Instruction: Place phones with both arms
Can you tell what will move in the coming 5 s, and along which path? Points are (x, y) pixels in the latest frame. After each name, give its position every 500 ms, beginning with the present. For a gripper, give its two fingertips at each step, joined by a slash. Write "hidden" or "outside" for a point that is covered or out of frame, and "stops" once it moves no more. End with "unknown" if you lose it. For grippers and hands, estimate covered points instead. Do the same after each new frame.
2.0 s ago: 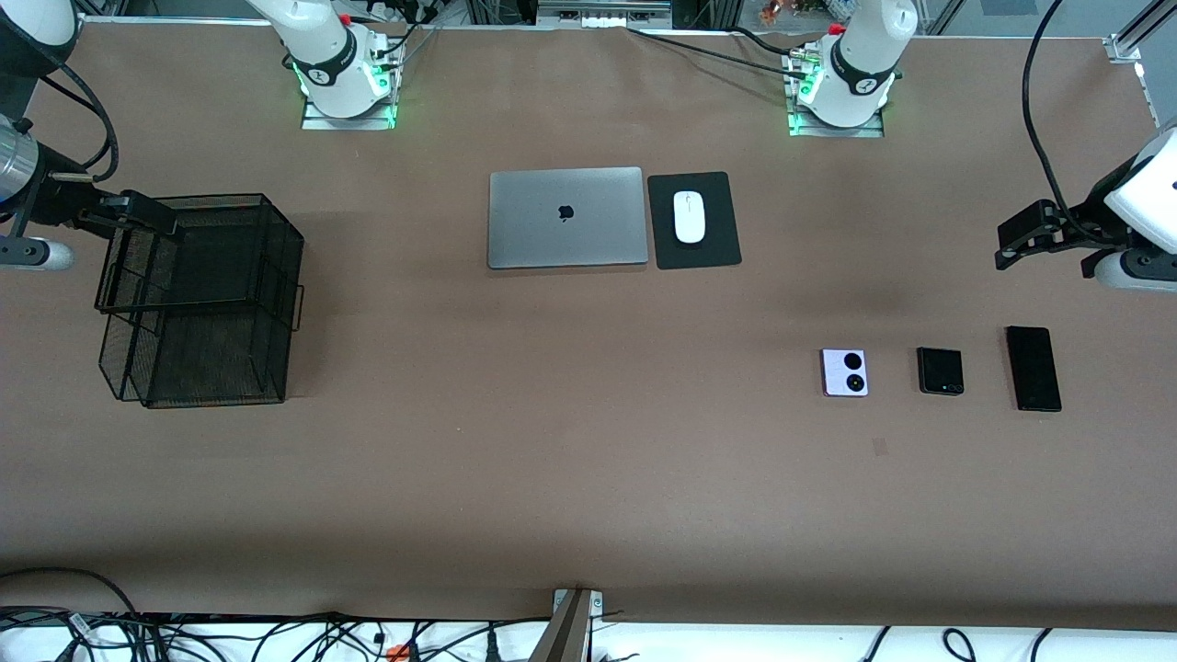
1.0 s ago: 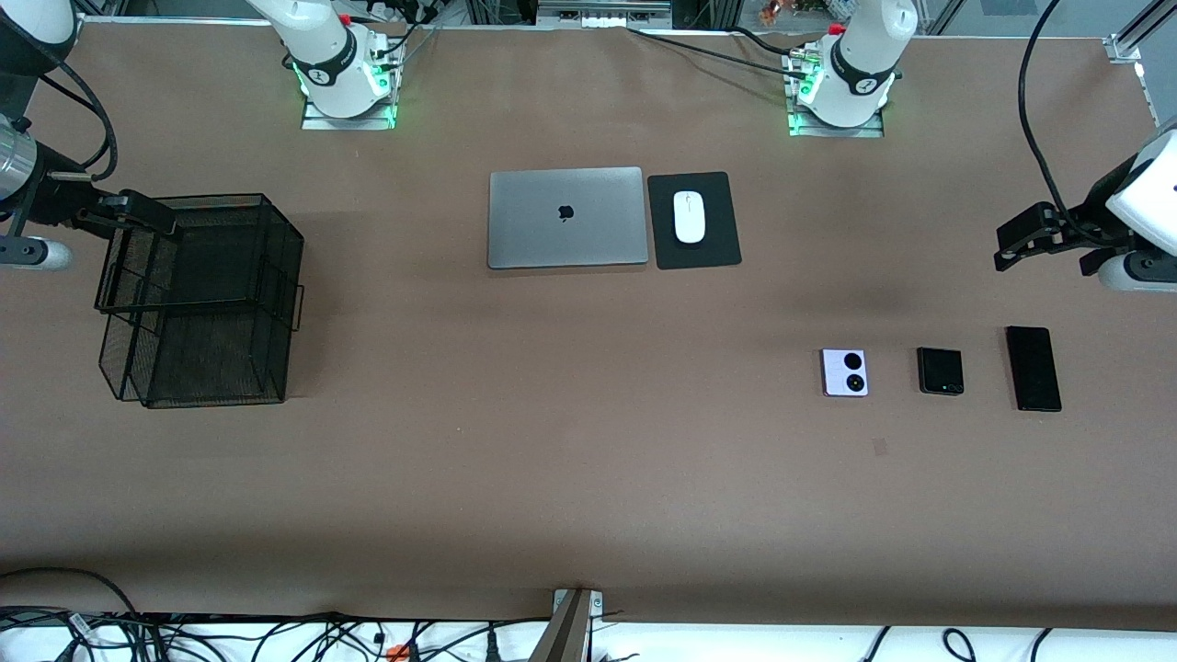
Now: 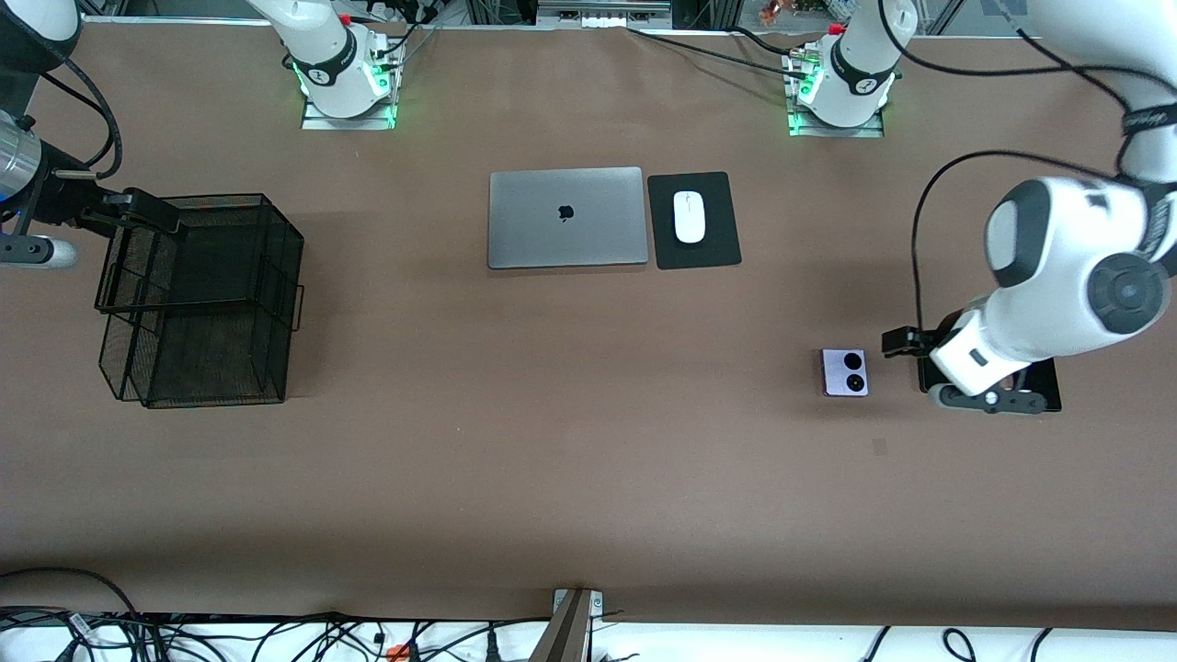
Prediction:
lavender folding phone: (844, 371) (844, 371) (844, 371) (844, 371) (843, 372) (837, 375) (803, 371) (660, 350) (574, 342) hidden hidden
robot's left gripper: (889, 351)/(947, 356) (845, 360)/(894, 362) (827, 365)/(873, 367) (822, 371)/(867, 373) (821, 376)/(866, 378) (824, 380)/(863, 382) (787, 377)/(833, 376) (622, 352)/(668, 346) (544, 347)/(587, 340) (534, 340)/(574, 332) (535, 343)/(574, 336)

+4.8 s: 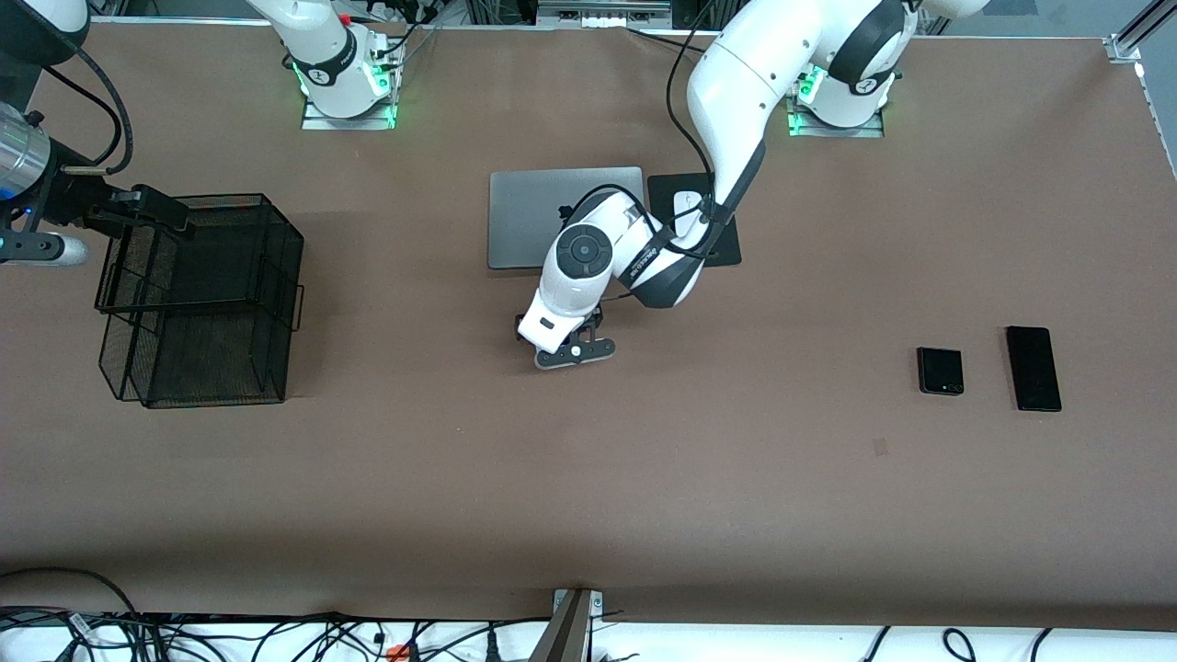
robot's left gripper: (531, 337)/(571, 330) (536, 350)/(576, 343) (535, 355)/(582, 348) (596, 392)/(647, 380) (804, 395)/(865, 384) (963, 375)/(1024, 373) (1006, 369)/(1063, 372) (951, 366)/(1002, 370) (923, 363)/(971, 370) (918, 367)/(965, 374) (921, 368)/(960, 374)
robot's right gripper: (122, 232)/(188, 234) (122, 232)/(188, 234) (124, 234)/(190, 236) (127, 235)/(192, 237) (225, 258)/(288, 250) (387, 320)/(441, 309) (503, 363)/(553, 351) (537, 362)/(583, 350) (540, 361)/(582, 349) (494, 361)/(537, 355) (330, 339)/(383, 345)

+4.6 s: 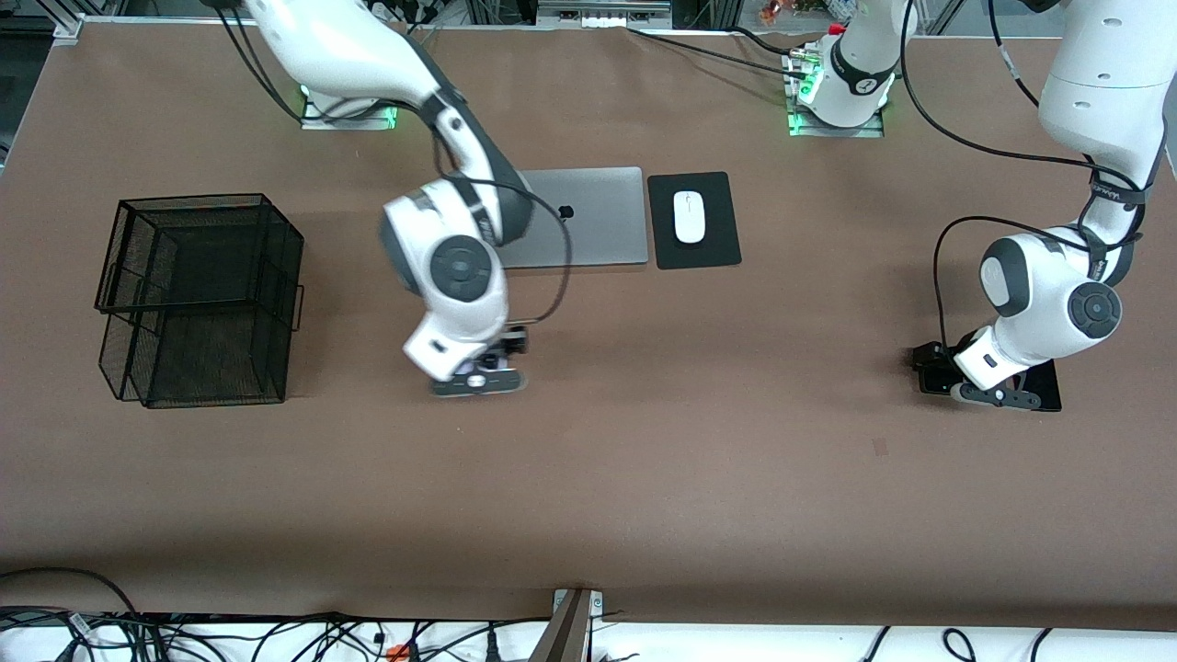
lavender folding phone: hidden hidden (132, 259) (137, 258) (154, 265) (163, 267) (164, 267) (164, 267) hidden hidden (164, 267)
small black folding phone: (940, 371) (946, 373) (952, 375) (869, 374) (714, 381) hidden hidden (563, 353) stops
robot's left gripper: (917, 366)/(964, 374) (921, 368)/(960, 374) (933, 376)/(976, 384) (847, 366)/(894, 369) (679, 375)/(723, 372) (582, 369)/(625, 368) (552, 336)/(592, 338) (542, 350)/(582, 352) (541, 362)/(590, 364) (660, 393)/(718, 387) (880, 396)/(947, 392)
robot's right gripper: (454, 358)/(501, 355) (283, 324)/(337, 329) (132, 278)/(186, 278) (109, 262)/(157, 262) (128, 266)/(174, 266) (112, 270)/(166, 269) (88, 296)/(156, 290) (190, 338)/(250, 333) (274, 348)/(333, 348) (312, 346)/(369, 350) (397, 362)/(452, 360)

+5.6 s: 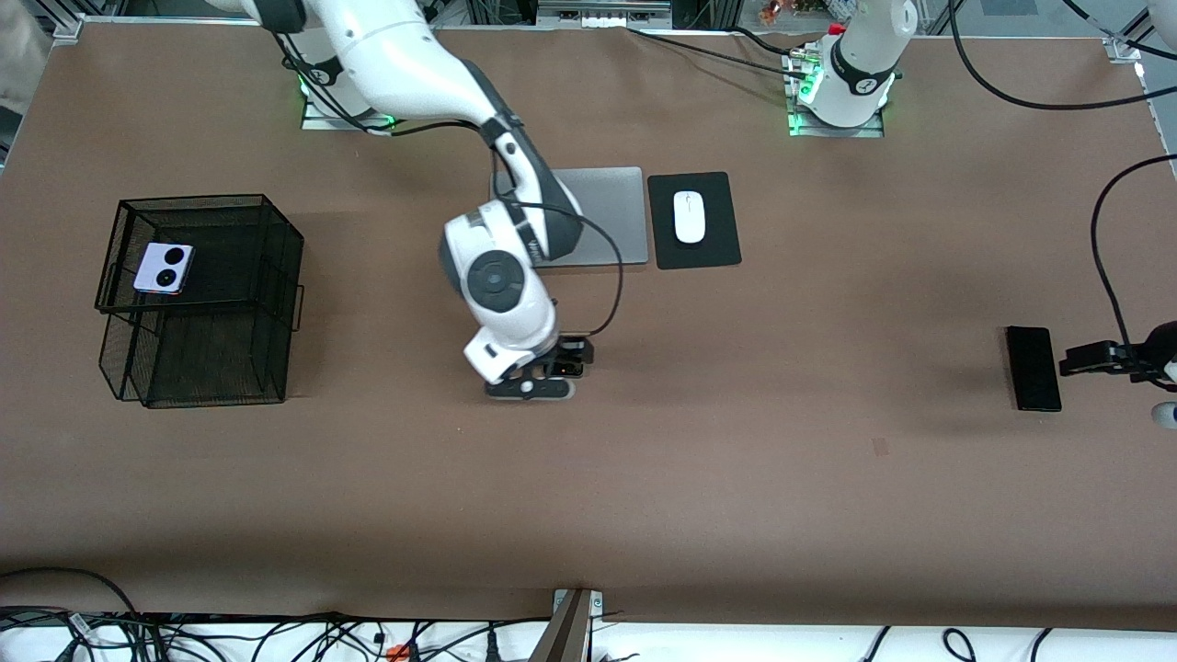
small black folding phone: (563, 353) (563, 353) (563, 353) (528, 357) (475, 362) (366, 360) (222, 354) (180, 370) (187, 373) (194, 366) (202, 359)
long black smartphone: (1034, 368) (1034, 368) (1034, 368) (1034, 368) (1034, 368) (1034, 370) (1037, 374) (1035, 401) (933, 403) (786, 392) (640, 381)
robot's left gripper: (1064, 369)/(1129, 374) (1067, 366)/(1124, 367) (1055, 363)/(1106, 362) (1023, 361)/(1070, 359) (1013, 364)/(1058, 361) (1009, 366)/(1052, 363) (1013, 370)/(1052, 369) (1020, 393)/(1065, 399) (885, 404)/(929, 404) (711, 384)/(754, 382) (608, 375)/(651, 374)
robot's right gripper: (525, 362)/(575, 363) (545, 356)/(593, 355) (541, 355)/(589, 355) (544, 355)/(582, 355) (484, 352)/(527, 356) (354, 358)/(404, 362) (200, 350)/(252, 350) (155, 370)/(204, 373) (178, 366)/(220, 367) (184, 352)/(225, 353) (168, 361)/(220, 361)

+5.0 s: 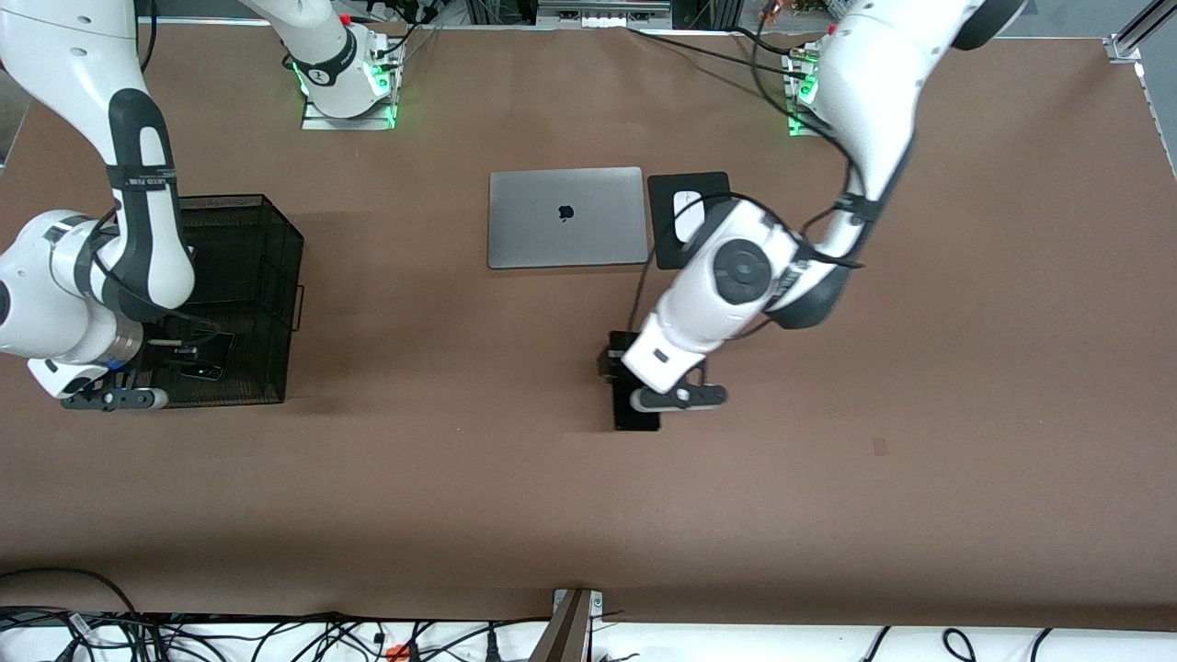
long black smartphone: (635, 381) (595, 372) (555, 363) stops
robot's left gripper: (605, 375)/(647, 374) (546, 367)/(587, 367) (532, 356)/(571, 356) (534, 363)/(581, 362) (573, 404)/(626, 396) (773, 422)/(835, 409) (994, 385)/(1065, 383) (1023, 370)/(1093, 372) (1004, 341)/(1073, 345) (1005, 337)/(1076, 342) (999, 322)/(1074, 329)
robot's right gripper: (167, 362)/(219, 362) (140, 355)/(196, 350) (115, 321)/(177, 317) (150, 318)/(210, 316) (150, 316)/(211, 316) (204, 328)/(263, 333) (357, 354)/(411, 367) (482, 358)/(531, 373) (520, 370)/(567, 379) (533, 370)/(580, 378) (537, 369)/(576, 374)

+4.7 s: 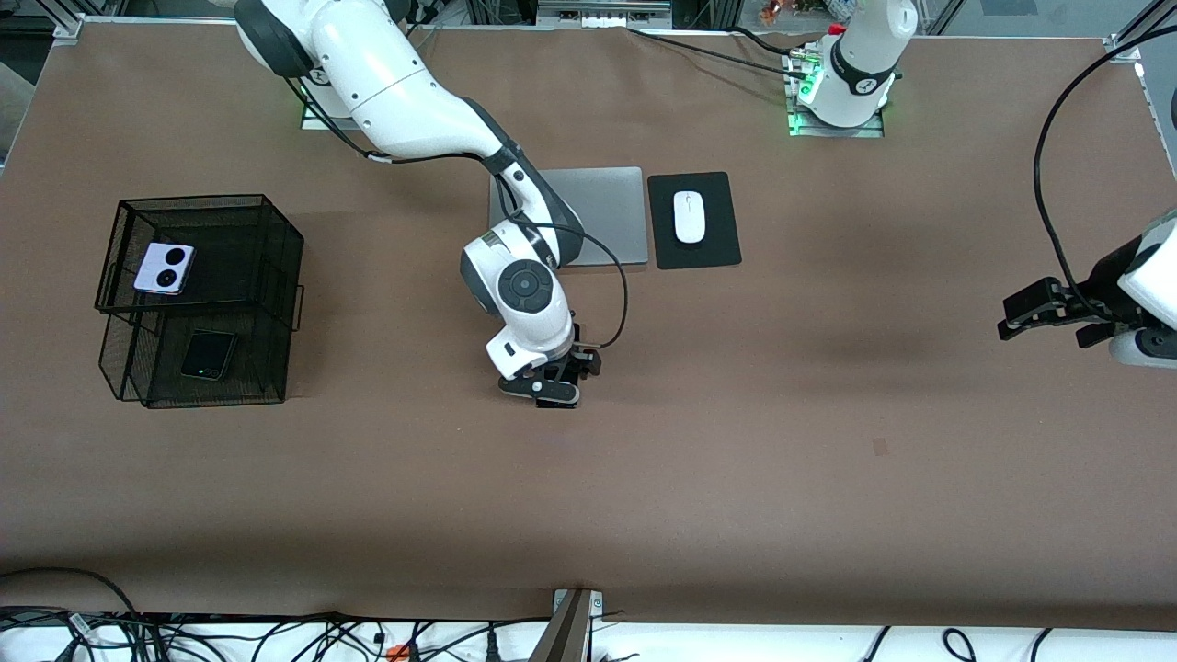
long black smartphone: (557, 364) (557, 364) (492, 359) (343, 311) (218, 264) (198, 235) (207, 243) (213, 249) stops
robot's left gripper: (1003, 332)/(1075, 339) (995, 306)/(1070, 315) (993, 300)/(1066, 307) (992, 307)/(1065, 314) (991, 303)/(1065, 310) stops
robot's right gripper: (536, 367)/(582, 375) (537, 369)/(576, 373) (470, 366)/(515, 367) (292, 341)/(341, 347) (195, 257)/(242, 267) (179, 240)/(221, 247) (192, 248)/(233, 251) (187, 252)/(236, 256) (152, 252)/(207, 253) (127, 227)/(196, 219) (61, 239)/(137, 234)

